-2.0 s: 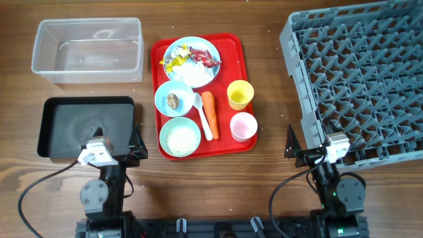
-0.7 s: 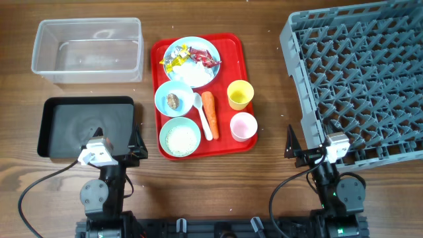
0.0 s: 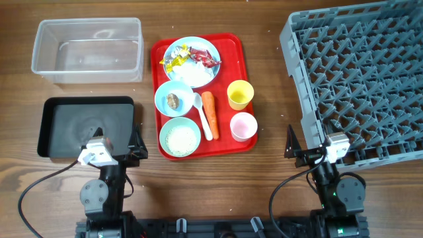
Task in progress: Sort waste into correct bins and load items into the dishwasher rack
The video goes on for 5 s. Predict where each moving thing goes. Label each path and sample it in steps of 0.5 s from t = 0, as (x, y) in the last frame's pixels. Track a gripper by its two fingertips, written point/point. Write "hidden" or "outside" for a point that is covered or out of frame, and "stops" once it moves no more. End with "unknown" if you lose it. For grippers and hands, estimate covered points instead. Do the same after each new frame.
crumpled white napkin: (192, 73) (192, 73) (192, 73) (192, 73) (192, 73) (192, 73) (193, 74) (181, 73) (139, 69) (98, 65) (81, 63)
red foil wrapper: (204, 58) (204, 58) (204, 58) (204, 58) (204, 58) (204, 58) (204, 58) (204, 59) (202, 63) stops
robot's left gripper: (101, 128)/(135, 124) (101, 128)/(135, 124) (102, 128)/(135, 124) (109, 109)/(141, 106) (137, 97)/(166, 93) (163, 52)/(192, 47) (165, 52)/(193, 48) (189, 69)/(190, 69) (138, 20)/(138, 20) (90, 36)/(120, 26) (178, 60)/(199, 62)
robot's right gripper: (289, 125)/(324, 119) (289, 125)/(324, 119) (288, 126)/(322, 119) (281, 104)/(315, 93) (266, 86)/(295, 72) (262, 88)/(290, 73) (262, 93)/(290, 79) stops

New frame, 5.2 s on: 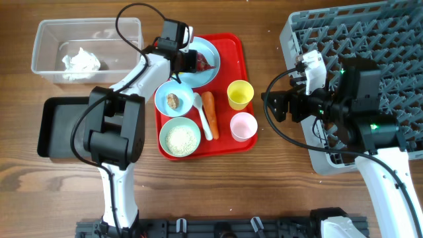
yellow foil wrapper: (177, 65) (176, 63) hidden hidden (60, 67) stops
red foil wrapper: (200, 62) (173, 61) (116, 67) stops
small blue bowl: (174, 99) (174, 99) (174, 99) (173, 100) (173, 101) (146, 111) (121, 126) (109, 137) (96, 108) (120, 101) (144, 94)
brown food lump: (173, 101) (173, 101) (173, 101) hidden hidden (126, 124) (119, 132) (108, 145) hidden hidden hidden
robot's left gripper: (191, 61)/(191, 61) (150, 35)/(150, 35) (80, 52)/(108, 38) (175, 86)/(201, 86) (190, 106)/(196, 106) (174, 83)/(174, 83) (132, 127)/(132, 127) (117, 121)/(117, 121) (100, 102)/(100, 102) (99, 99)/(99, 99) (181, 74)/(181, 74)

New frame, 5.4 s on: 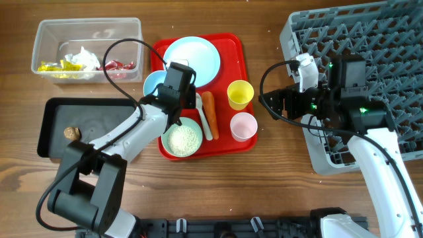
small blue bowl: (163, 88) (173, 99) stops
green bowl: (182, 137) (182, 137) (181, 137) (172, 136) (142, 124) (112, 112) (89, 111) (96, 114) (143, 122) (181, 128) (179, 132)
white rice: (183, 140) (183, 140) (182, 141) (173, 141) (141, 136) (108, 131) (106, 129) stops
robot's left gripper: (183, 90)/(183, 90) (174, 93)/(204, 97) (193, 141)/(203, 144) (196, 143)/(197, 143) (129, 115)/(129, 115) (108, 106)/(108, 106) (104, 97)/(104, 97) (67, 106)/(67, 106) (159, 85)/(159, 85) (201, 138)/(202, 138) (196, 119)/(218, 125)

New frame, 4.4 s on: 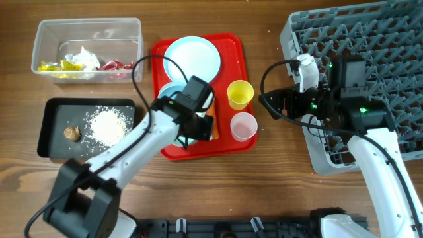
green bowl: (181, 128) (179, 131) (178, 135) stops
orange carrot: (211, 115) (211, 115) (212, 116) (211, 116) (191, 116) (112, 118) (85, 132) (93, 128) stops
yellow cup: (240, 95) (240, 95) (240, 95) (240, 95) (240, 95) (240, 95) (240, 95) (240, 95) (241, 95) (242, 98) (244, 108)
robot's left gripper: (203, 131)/(203, 131) (186, 141)/(206, 146) (206, 110)/(222, 111) (208, 110)/(219, 110) (206, 112)/(211, 112) (92, 118)/(98, 115) (78, 134)/(84, 124) (108, 105)/(126, 93) (172, 99)/(198, 99) (216, 75)/(236, 79) (219, 86)/(239, 90)
robot's right gripper: (260, 98)/(286, 90) (260, 98)/(286, 89) (261, 98)/(287, 89) (261, 99)/(287, 92) (261, 100)/(287, 92) (261, 100)/(287, 92) (261, 100)/(287, 92) (261, 96)/(287, 88) (252, 83)/(272, 84) (289, 82)/(319, 85) (287, 84)/(317, 87)

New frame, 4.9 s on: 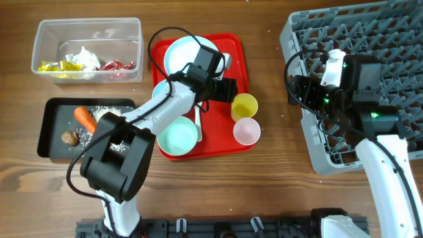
yellow cup: (244, 108) (243, 109) (242, 106) (241, 105) (226, 79) (216, 67) (218, 69) (221, 71) (237, 65) (278, 63) (349, 101)
robot's left gripper: (219, 87)/(237, 91) (216, 92)/(235, 95) (212, 81)/(231, 85) (218, 95)/(236, 100) (221, 86)/(221, 86) (211, 66)/(211, 66) (220, 71)/(220, 71) (220, 70)/(220, 70) (220, 68)/(220, 71) (215, 74)/(222, 75) (216, 85)/(224, 88)
robot's right gripper: (287, 84)/(317, 87) (287, 84)/(316, 88) (287, 85)/(316, 89) (287, 85)/(316, 89) (286, 86)/(315, 89) (256, 77)/(273, 58) (227, 83)/(227, 62) (218, 78)/(220, 66) (233, 72)/(236, 61) (275, 62)/(289, 66) (371, 98)/(390, 112)

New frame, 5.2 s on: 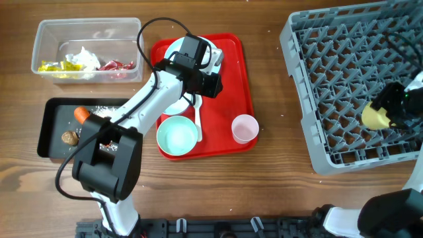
yellow cup: (377, 116) (361, 120) (353, 128) stops
pink cup: (245, 129) (245, 129) (245, 129) (243, 130) (231, 100) (223, 70) (229, 69) (233, 66) (236, 63) (233, 53) (237, 52)
robot's left gripper: (214, 86)/(222, 88) (212, 88)/(221, 91) (212, 88)/(221, 91) (225, 112)/(243, 123) (228, 104)/(228, 104) (221, 70)/(221, 70) (224, 69)/(225, 69) (221, 69)/(225, 71) (221, 69)/(223, 70) (221, 66)/(221, 66) (223, 54)/(223, 54)
robot's right gripper: (374, 106)/(394, 121) (353, 110)/(373, 121) (350, 108)/(375, 122) (315, 78)/(352, 86) (307, 75)/(342, 82) (243, 77)/(249, 61) (228, 82)/(230, 70) (236, 76)/(239, 63) (232, 79)/(235, 67) stops

